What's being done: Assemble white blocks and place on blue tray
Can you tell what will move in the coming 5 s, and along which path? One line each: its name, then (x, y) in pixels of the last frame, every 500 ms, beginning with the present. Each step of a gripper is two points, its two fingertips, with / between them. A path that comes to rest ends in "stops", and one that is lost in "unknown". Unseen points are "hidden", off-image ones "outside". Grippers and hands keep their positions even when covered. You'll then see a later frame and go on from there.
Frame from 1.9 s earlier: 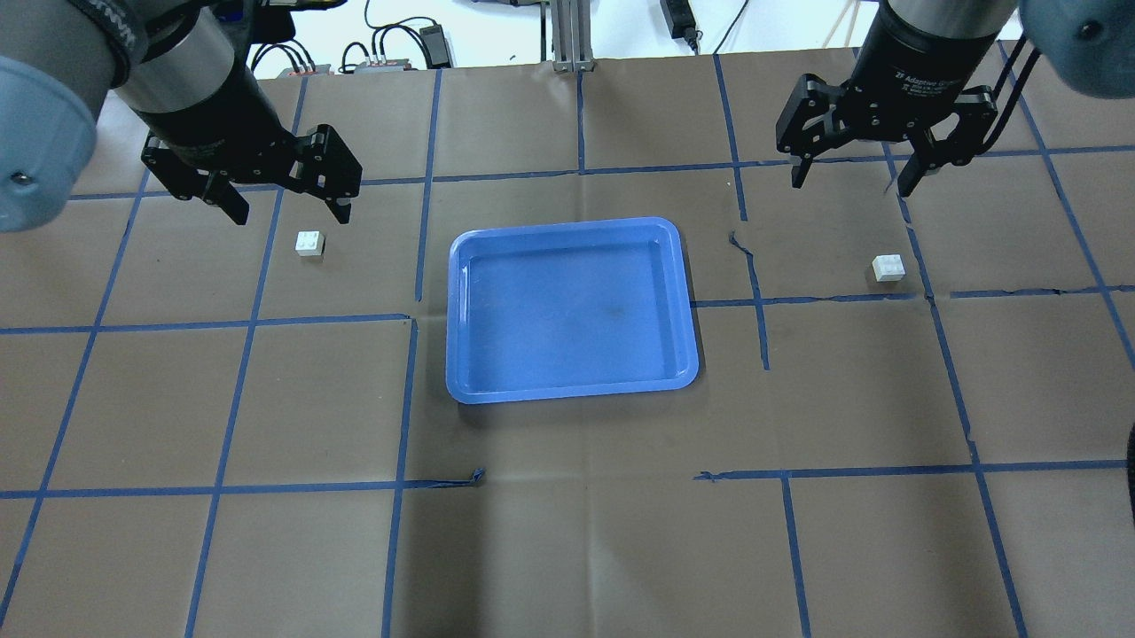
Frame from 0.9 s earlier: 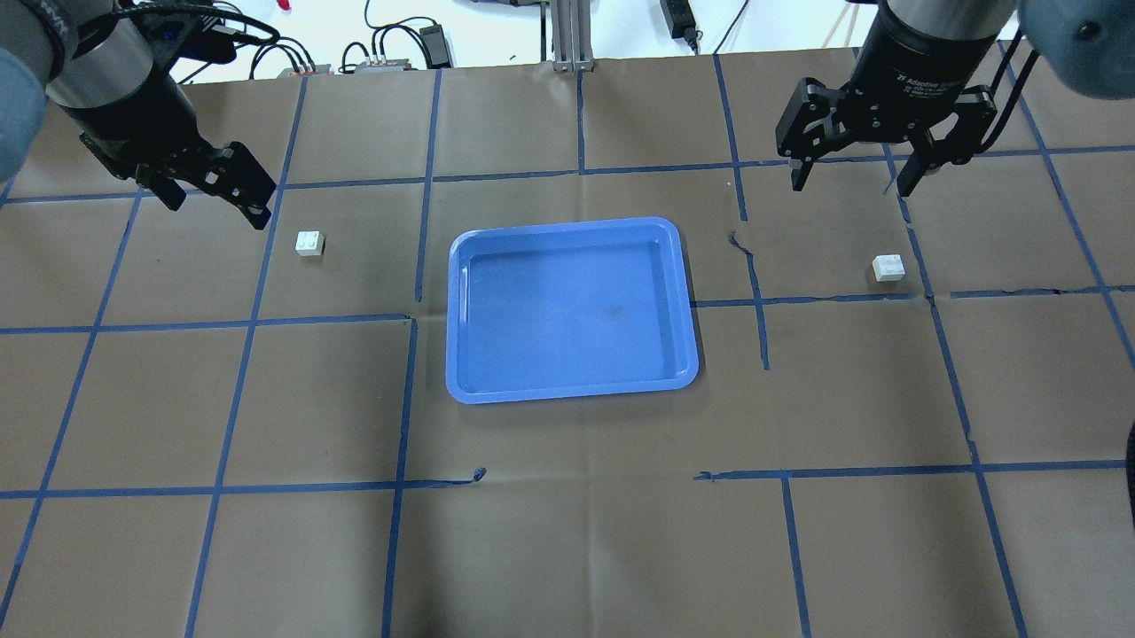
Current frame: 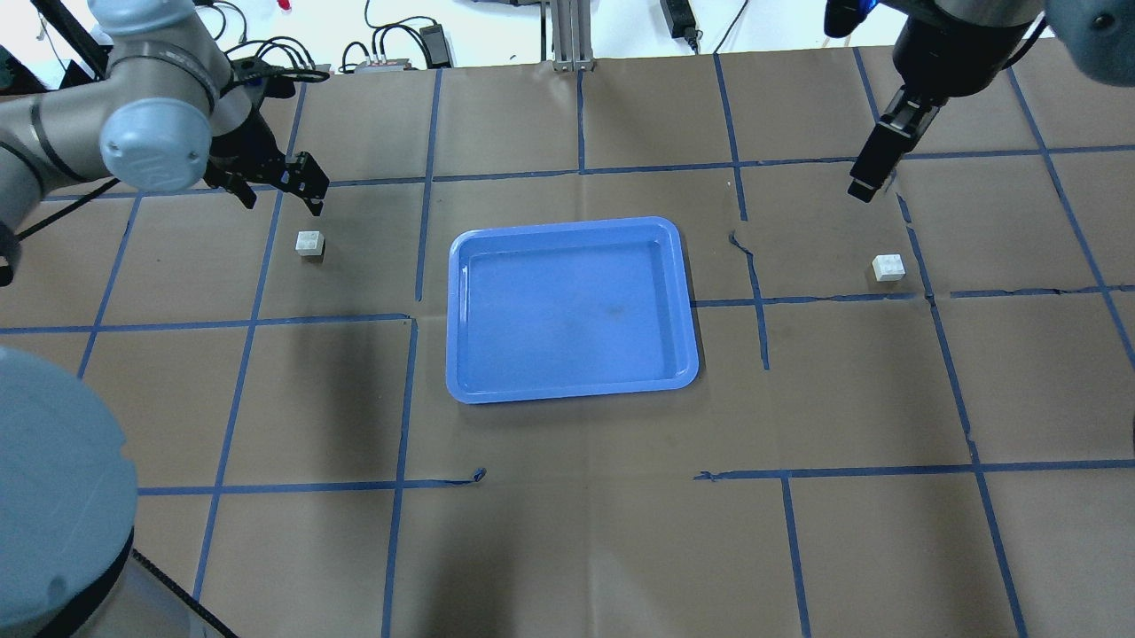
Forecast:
small white block: (310, 245) (310, 245) (310, 245) (310, 245) (310, 245) (307, 237) (313, 216) (353, 206) hidden hidden (498, 224)
robot's left gripper: (260, 207)/(320, 213) (281, 203)/(336, 208) (289, 222)/(342, 227) (289, 234)/(336, 237) (292, 242)/(328, 245) (297, 237)/(318, 239) (299, 213)/(316, 223) (359, 194)/(369, 213) (434, 191)/(438, 214) (483, 196)/(485, 219) (494, 209)/(497, 231)
robot's right gripper: (868, 195)/(906, 139) (976, 198)/(971, 137) (1003, 197)/(981, 138) (949, 202)/(930, 146) (924, 219)/(907, 164) (900, 251)/(885, 198) (896, 269)/(882, 216) (897, 281)/(882, 228) (896, 294)/(880, 244) (895, 295)/(882, 256) (891, 287)/(883, 265)

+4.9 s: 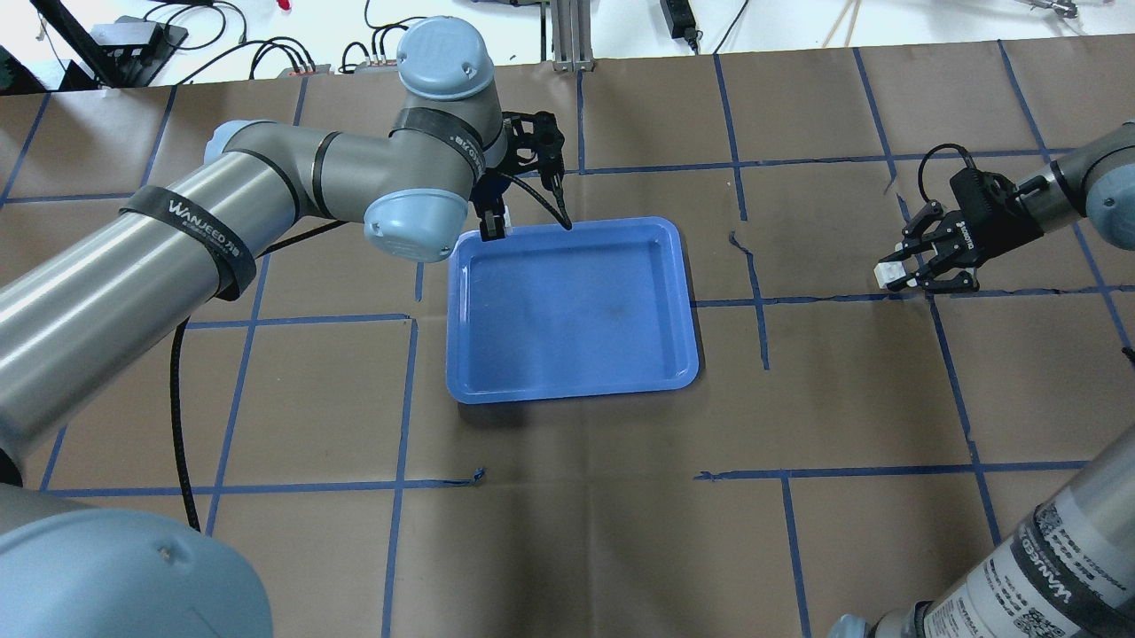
small white block: (497, 225) (515, 242) (538, 303) (546, 325) stops
small white block: (890, 273) (898, 261) (906, 233) (884, 209) (859, 202) (844, 208) (818, 212) (761, 221) (686, 238) (634, 258) (605, 281)
robot's left gripper: (493, 210)/(497, 232) (517, 225)/(521, 247) (531, 291)/(535, 312) (543, 318)/(546, 338) (545, 300)/(550, 345) (544, 270)/(555, 325) (513, 220)/(540, 278) (444, 200)/(488, 261) (346, 201)/(414, 253) (251, 173)/(342, 206) (250, 185)/(339, 210)
robot's right gripper: (891, 288)/(883, 264) (897, 276)/(891, 256) (909, 248)/(904, 227) (873, 217)/(870, 195) (847, 217)/(845, 194) (837, 224)/(834, 202) (818, 225)/(815, 203) (760, 239)/(757, 217) (671, 255)/(670, 232) (610, 274)/(612, 251) (588, 296)/(590, 274)

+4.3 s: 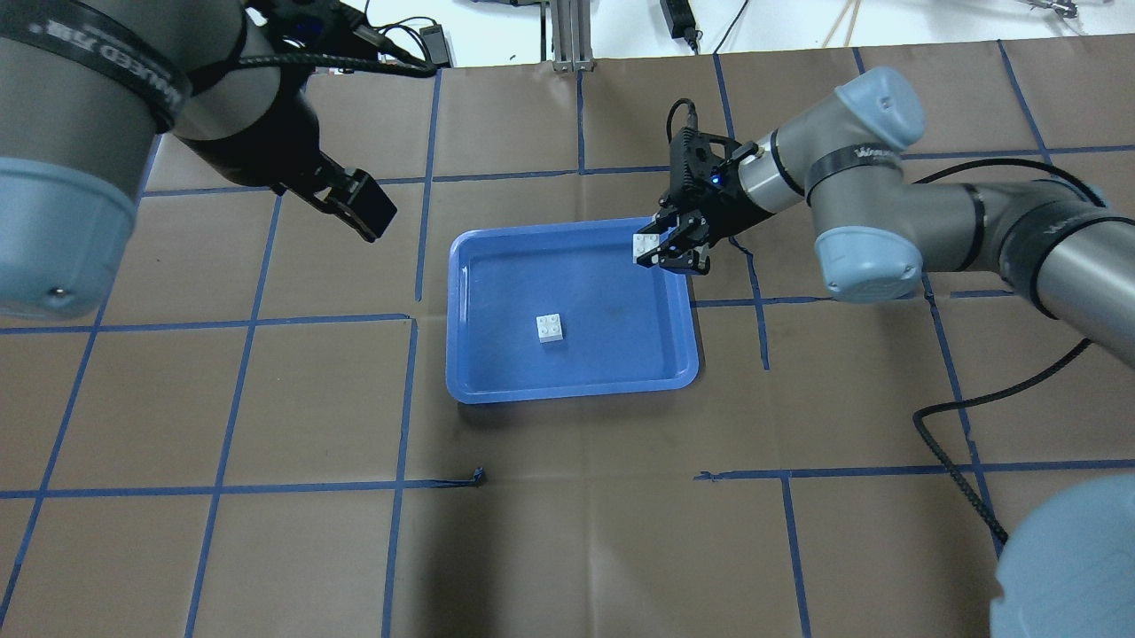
small white block: (647, 246) (619, 270) (590, 293) (585, 309) (579, 318) (577, 321) stops
robot's left gripper: (281, 186)/(365, 225) (240, 178)/(331, 207) (253, 199)/(344, 213) (247, 219)/(342, 220) (244, 247)/(341, 246) (231, 258)/(330, 251) stops
robot's right gripper: (634, 264)/(635, 241) (596, 286)/(597, 263) (583, 305)/(585, 283) (580, 323)/(581, 301) (573, 331)/(574, 308) (571, 334)/(572, 312) stops

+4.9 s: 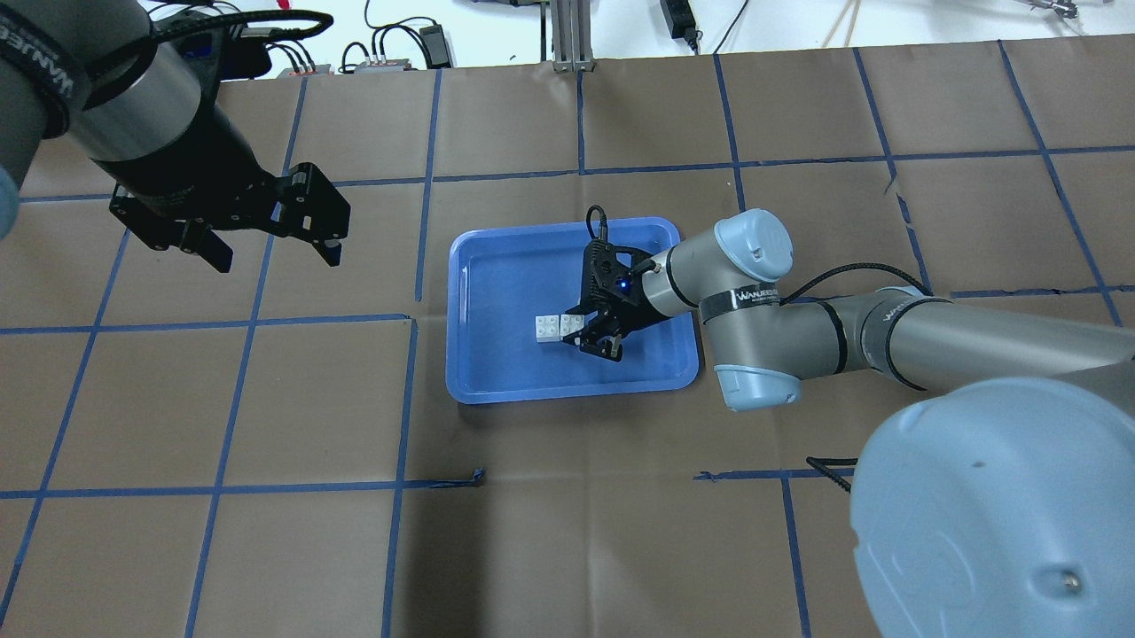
robot's right gripper: (569, 339)/(570, 317) (568, 339)/(570, 317) (567, 340)/(568, 318) (561, 344)/(562, 322) (560, 344)/(562, 322) (560, 343)/(562, 320) (561, 342)/(562, 320) (561, 348)/(564, 314) (561, 348)/(564, 311) (567, 327)/(576, 272) (601, 296)/(615, 241)

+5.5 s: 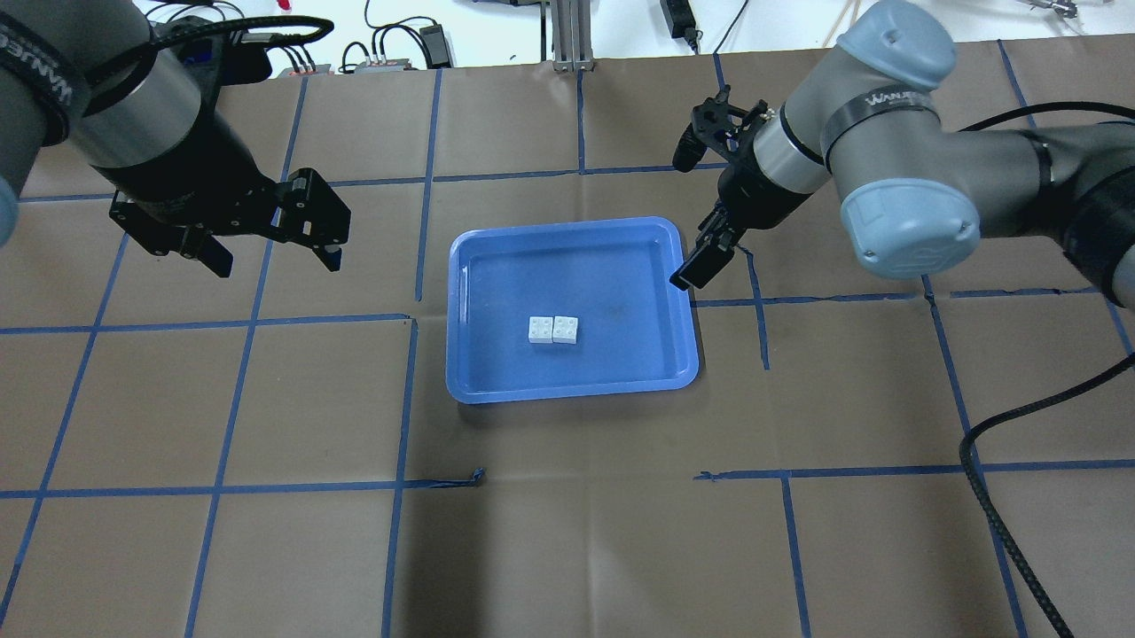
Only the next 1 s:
robot's right gripper: (673, 282)/(700, 234) (744, 229)/(807, 199) (788, 179)/(878, 171)

